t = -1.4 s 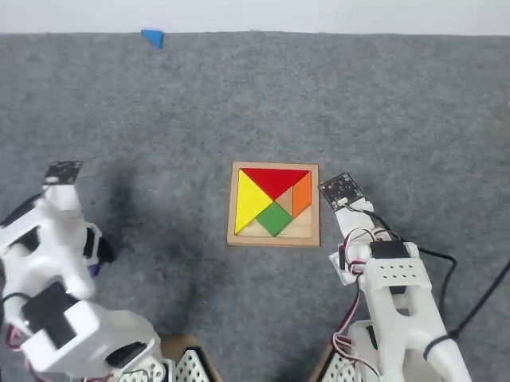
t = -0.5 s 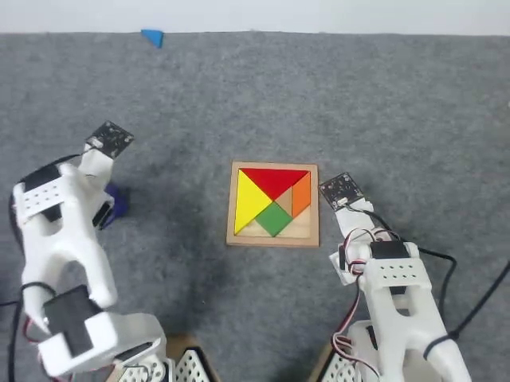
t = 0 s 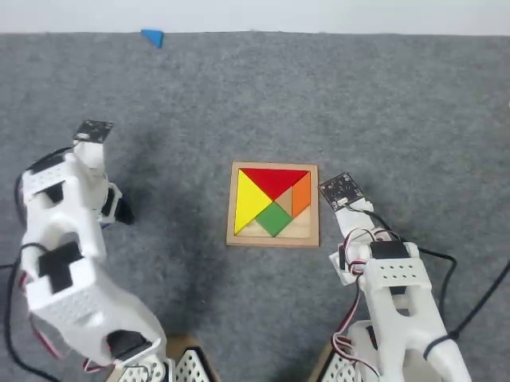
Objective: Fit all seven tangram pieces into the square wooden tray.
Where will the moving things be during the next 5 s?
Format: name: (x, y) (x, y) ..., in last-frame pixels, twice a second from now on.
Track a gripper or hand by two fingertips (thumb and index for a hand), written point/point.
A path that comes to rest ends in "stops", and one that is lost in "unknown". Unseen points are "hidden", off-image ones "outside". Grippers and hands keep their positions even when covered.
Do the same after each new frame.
dark purple triangle piece: (107, 213) (110, 205) (114, 197) (118, 189) (123, 180) (127, 170) (132, 171) (128, 173) (115, 187) (120, 211) (138, 232)
left gripper: (102, 212)/(131, 222) (101, 200)/(126, 209) (101, 189)/(121, 197) (102, 182)/(118, 190) (106, 181)/(120, 190) (110, 180)/(121, 191) (121, 172)/(143, 180) (127, 167)/(146, 172) (96, 164)/(110, 167) (91, 189)/(103, 192) (120, 225)/(131, 229)

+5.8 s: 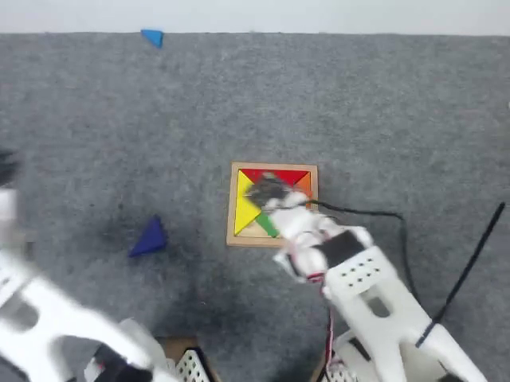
dark purple triangle piece: (151, 239) (151, 239) hidden hidden hidden (202, 217) (204, 218) (204, 218) hidden hidden hidden
left gripper: (14, 253)/(30, 251) outside outside outside outside (22, 212)/(38, 213) (92, 226)/(108, 230) (82, 207)/(98, 210) (62, 198)/(78, 199) (45, 193)/(61, 191) (42, 197)/(58, 196)
right gripper: (296, 255)/(305, 248) (193, 251)/(200, 237) (164, 250)/(169, 230) (161, 240)/(167, 220) (173, 224)/(183, 208) (183, 208)/(196, 195) (201, 197)/(216, 183) (230, 216)/(244, 201) (215, 230)/(226, 209) (205, 238)/(213, 214) (214, 224)/(223, 206)

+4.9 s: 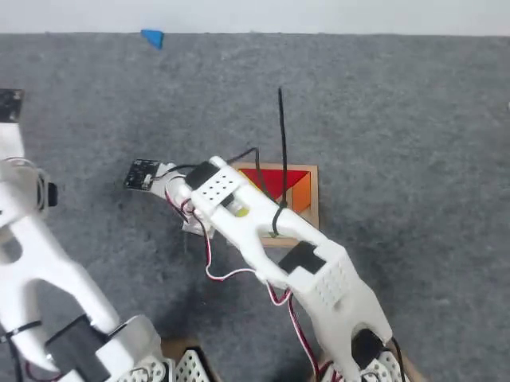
left gripper: (38, 197)/(54, 195) (58, 200)/(74, 200) (78, 204)/(94, 206) (100, 208)/(116, 211) (128, 213)/(143, 216) (139, 215)/(155, 218) (140, 215)/(156, 219) (140, 216)/(156, 219) (142, 216)/(158, 219) (151, 219)/(166, 222) (151, 219)/(166, 222)
right gripper: (208, 228)/(217, 210) (237, 206)/(249, 192) (265, 183)/(280, 173) (289, 171)/(307, 165) (292, 198)/(311, 200) (296, 211)/(316, 218) (301, 217)/(320, 225) (296, 223)/(315, 230) (290, 221)/(310, 226) (290, 214)/(308, 217) (277, 221)/(291, 219)

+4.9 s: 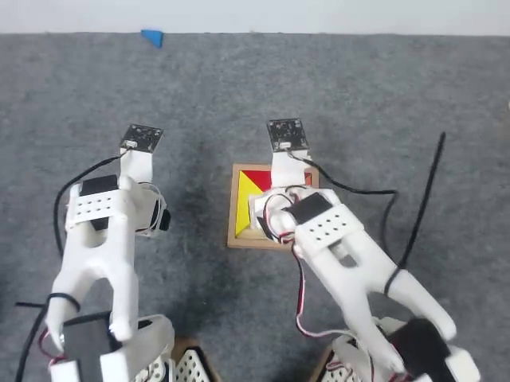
left gripper: (151, 219)/(166, 222) (151, 219)/(166, 222) (151, 219)/(166, 222) (151, 219)/(166, 222) (151, 219)/(166, 222) (159, 221)/(170, 223) (167, 223)/(174, 224) (182, 223)/(189, 224) (186, 228)/(193, 230) stops
right gripper: (274, 220)/(288, 218) (288, 224)/(302, 223) (302, 229)/(315, 228) (288, 237)/(301, 235) (283, 241)/(295, 237) (315, 241)/(325, 239) (347, 240)/(356, 240) (355, 246)/(364, 245) (355, 258)/(364, 258) stops

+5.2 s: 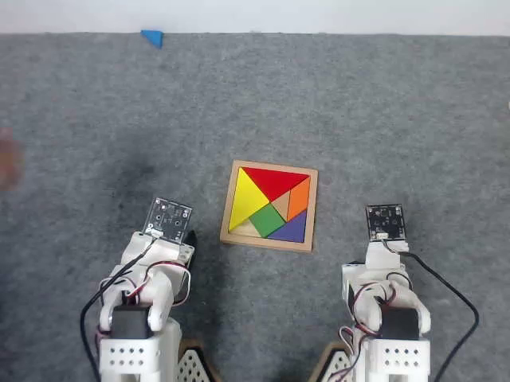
small light blue triangle piece: (154, 37) (154, 37) (201, 101) (265, 187) (329, 274) (333, 279) stops
left gripper: (186, 229)/(193, 231) (186, 229)/(193, 231) (186, 229)/(193, 231) (186, 229)/(193, 231) (186, 229)/(193, 231) (186, 229)/(193, 231) (186, 229)/(193, 231) (184, 231)/(191, 233) (179, 237)/(186, 239) (175, 241)/(182, 243) (175, 241)/(182, 243)
right gripper: (355, 261)/(364, 260) (355, 261)/(364, 260) (355, 261)/(364, 260) (355, 261)/(364, 260) (355, 261)/(364, 260) (355, 261)/(364, 260) (355, 261)/(364, 260) (354, 263)/(363, 261) (351, 267)/(360, 263) (347, 269)/(359, 262) (338, 270)/(355, 258)
hand on the left: (2, 143)/(8, 130) (114, 65)/(127, 54) (135, 59)/(156, 51) (123, 78)/(152, 74) (111, 97)/(148, 97) outside outside outside outside outside outside

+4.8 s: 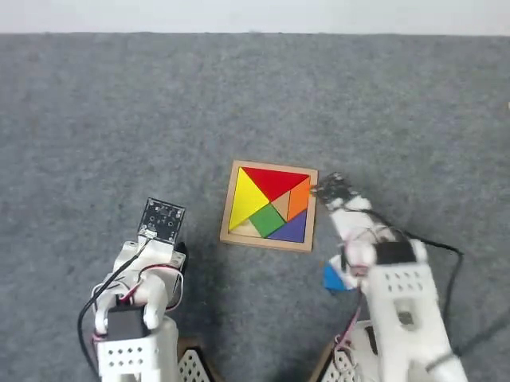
small light blue triangle piece: (333, 279) hidden (335, 279) (343, 280) (347, 281) (351, 280) (352, 267) (330, 255) (275, 243) (242, 236) (241, 238)
right gripper: (344, 266)/(361, 255) (325, 278)/(344, 263) (324, 283)/(343, 268) (338, 258)/(357, 247) (340, 282)/(359, 269) (339, 285)/(357, 272) (342, 267)/(359, 257) (324, 250)/(341, 244) (273, 235)/(291, 233) (245, 231)/(263, 229) (250, 246)/(268, 236)

